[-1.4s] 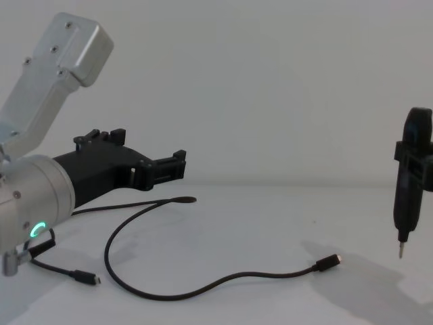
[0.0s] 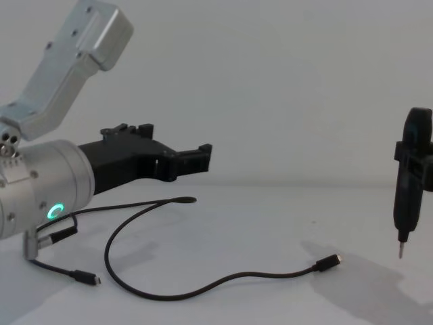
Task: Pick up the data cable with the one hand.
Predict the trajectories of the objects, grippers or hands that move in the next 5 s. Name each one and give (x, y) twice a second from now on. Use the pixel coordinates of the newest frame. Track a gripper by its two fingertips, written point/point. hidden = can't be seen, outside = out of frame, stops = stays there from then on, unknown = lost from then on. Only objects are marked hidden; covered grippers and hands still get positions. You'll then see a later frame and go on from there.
left gripper: (207, 153)/(147, 131) (229, 155)/(176, 134) (230, 160)/(187, 136) (233, 181)/(196, 153) (237, 206)/(204, 174) (251, 227)/(218, 194) (263, 251)/(229, 217) (264, 265)/(230, 228) (263, 274)/(232, 236) (261, 282)/(231, 243) (258, 283)/(233, 249)

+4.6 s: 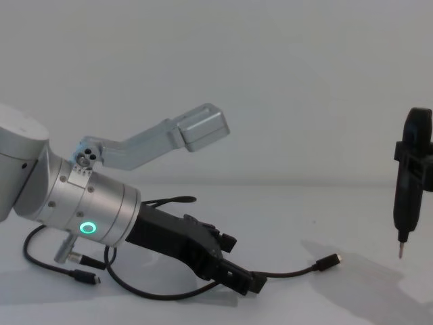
black data cable: (166, 252) (166, 252) (163, 250) (158, 248) (160, 237) (168, 217) (174, 206) (177, 200) stops
black electric screwdriver: (411, 175) (411, 175) (412, 174) (412, 173) (420, 134) (429, 92) (426, 74) (423, 68) (423, 67) (422, 66) (420, 66)
left gripper: (260, 284)/(231, 244) (258, 283)/(234, 250) (251, 276)/(237, 254) (244, 268)/(240, 259) (249, 246)/(247, 239) (260, 210)/(258, 203) (267, 191)/(265, 183) (270, 182)/(269, 174) stops
right gripper: (412, 161)/(400, 150) (412, 161)/(400, 150) (412, 161)/(400, 150) (413, 160)/(400, 150) (424, 116)/(412, 108) outside outside outside outside outside outside

